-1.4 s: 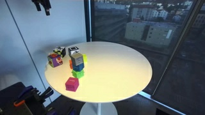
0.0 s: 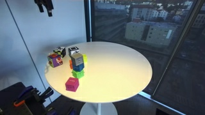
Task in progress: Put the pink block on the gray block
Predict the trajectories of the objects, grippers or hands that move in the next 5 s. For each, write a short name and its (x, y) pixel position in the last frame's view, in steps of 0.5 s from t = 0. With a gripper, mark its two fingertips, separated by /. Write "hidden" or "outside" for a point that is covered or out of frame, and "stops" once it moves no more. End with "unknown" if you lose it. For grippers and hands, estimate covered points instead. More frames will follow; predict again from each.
gripper: (50, 17)/(42, 13) (50, 17)/(43, 14) (48, 19)/(41, 18) (47, 24)/(38, 24) (55, 30)/(46, 28) (57, 37)/(50, 33) (57, 41)/(50, 37) (57, 41)/(50, 37) (59, 46)/(52, 41) (65, 56)/(57, 50) (71, 67)/(62, 61)

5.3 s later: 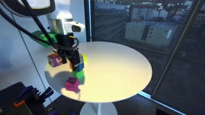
pink block: (72, 84) (72, 84) (72, 84) (72, 84) (72, 84) (72, 85) (73, 85) (73, 82) (72, 76) (71, 69) (72, 63)
gripper: (75, 71)/(65, 64) (77, 77)/(67, 70) (76, 81)/(65, 74) (77, 83)/(67, 76) (77, 86)/(66, 80) (76, 88)/(66, 82) (75, 88)/(68, 84) (75, 85)/(68, 81) (73, 80)/(67, 76) (70, 73)/(65, 69) (70, 66)/(65, 62)

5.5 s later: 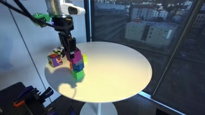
pink block: (73, 56) (74, 52) stops
gripper: (72, 59)/(68, 55) (72, 54)/(68, 50) (72, 54)/(70, 50) (73, 55)/(71, 51) (73, 55)/(71, 51) (74, 54)/(70, 48) (72, 51)/(68, 44) (71, 48)/(67, 41) (65, 45)/(61, 39) (52, 42)/(49, 37) (48, 36)/(45, 32)

